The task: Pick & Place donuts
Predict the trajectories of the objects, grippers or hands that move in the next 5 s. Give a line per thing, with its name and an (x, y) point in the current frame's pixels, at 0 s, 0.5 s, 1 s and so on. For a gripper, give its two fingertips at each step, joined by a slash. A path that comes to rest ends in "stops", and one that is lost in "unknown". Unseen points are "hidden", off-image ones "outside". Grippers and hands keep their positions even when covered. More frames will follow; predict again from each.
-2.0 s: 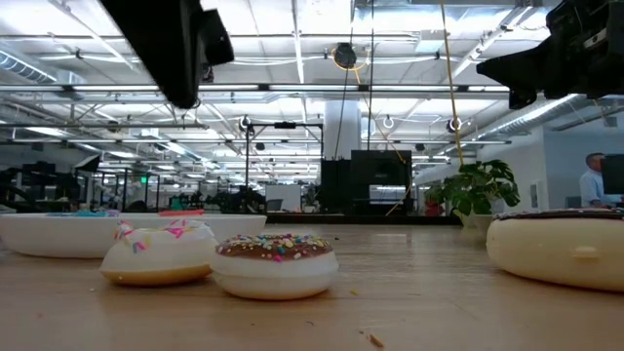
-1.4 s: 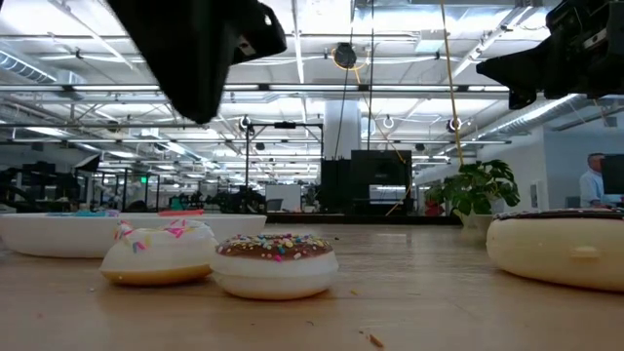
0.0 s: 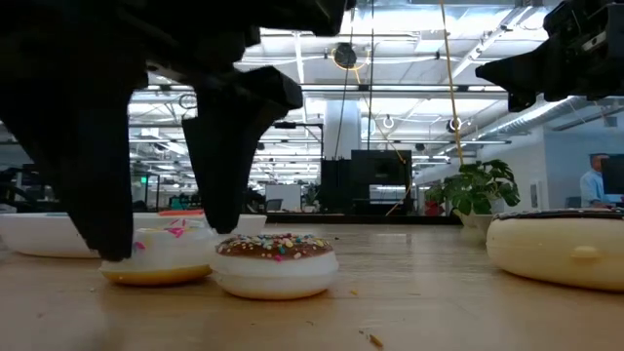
white frosted donut with sprinkles: (159, 253) (161, 220) (162, 186) (164, 152) (154, 16) (154, 0) (159, 0) (164, 0) (183, 9) (160, 174) (142, 216)
robot's left gripper: (222, 236)/(107, 264) (217, 259)/(96, 295) (198, 265)/(129, 285) (187, 166)/(148, 161) (169, 18)/outside outside outside (186, 0)/outside (202, 23)/(186, 2) (177, 185)/(157, 183) (153, 233)/(132, 237)

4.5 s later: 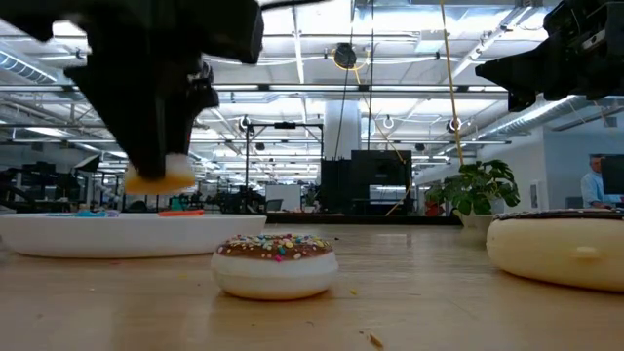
white frosted donut with sprinkles: (160, 174) (142, 216) (136, 225) stops
robot's left gripper: (177, 185)/(157, 183) (153, 233)/(132, 237) (154, 234)/(132, 239) (188, 199)/(142, 200) (242, 68)/(209, 11) (170, 39)/(167, 37) outside (327, 74)/(325, 71) (348, 116)/(314, 96) (337, 209)/(256, 200) (339, 272)/(251, 302)

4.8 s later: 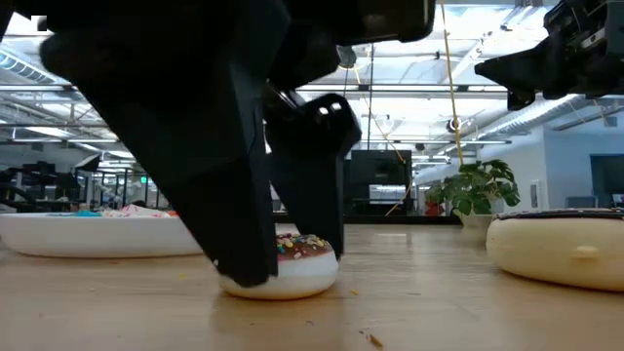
small chocolate donut with sprinkles: (275, 266) (273, 263) (271, 260) hidden hidden hidden hidden (221, 36) (218, 132) (215, 227) (217, 228)
robot's left gripper: (343, 256)/(262, 274) (334, 274)/(261, 301) (327, 211)/(297, 202) (257, 12)/outside outside (221, 0)/outside (225, 5)/outside (239, 62)/(229, 51) (228, 214)/(217, 214) (233, 241)/(222, 244) (239, 240)/(225, 246)

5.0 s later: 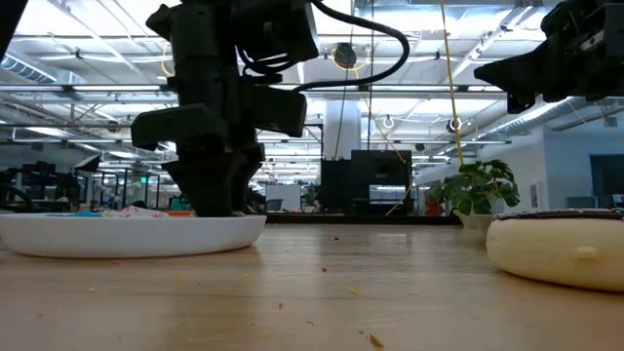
robot's left gripper: (239, 240)/(225, 246) (238, 210)/(210, 215) (166, 26)/(157, 18) outside (159, 78)/(159, 78) (166, 92)/(165, 91) (167, 76)/(165, 75) (168, 65)/(165, 64) stops
robot's right gripper: (480, 70)/(480, 70) (480, 68)/(480, 68) (479, 72)/(479, 72) (477, 73)/(477, 73) (476, 71)/(476, 71) (475, 80)/(475, 80) (473, 72)/(473, 72) (473, 87)/(473, 87) (474, 84)/(474, 84) stops

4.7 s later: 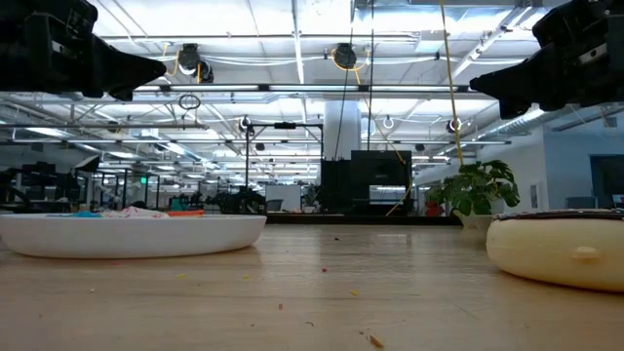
robot's left gripper: (167, 65)/(165, 64) (167, 65)/(165, 64) (170, 70)/(168, 69) (172, 74)/(171, 74) (171, 59)/(170, 59) (172, 71)/(171, 71) (172, 72)/(171, 72) (172, 72)/(171, 72) (172, 73)/(171, 73) (172, 79)/(171, 79) (172, 80)/(171, 80)
robot's right gripper: (476, 81)/(476, 81) (482, 76)/(482, 76) (490, 3)/(490, 3) outside outside outside outside outside outside outside outside

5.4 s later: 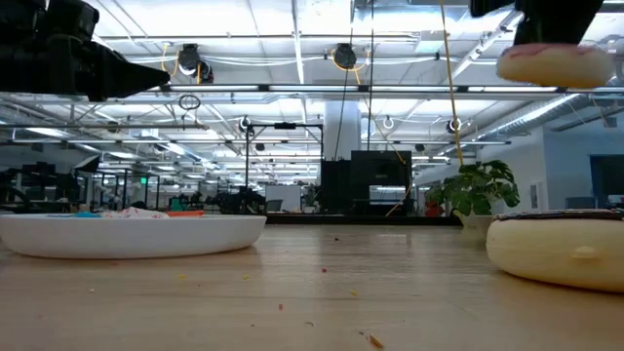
large pink frosted donut: (556, 65) (539, 106) (569, 94) (567, 99) (564, 128) (562, 156) (565, 187) (571, 220) (571, 223) stops
robot's right gripper: (542, 77)/(542, 77) (524, 113)/(524, 113) (554, 104)/(553, 105) (548, 103)/(547, 104) (542, 112)/(541, 113) (527, 137)/(527, 137) (550, 198)/(550, 198) (559, 219)/(557, 219) (552, 206)/(543, 205) (522, 114)/(513, 122) (523, 61)/(522, 62)

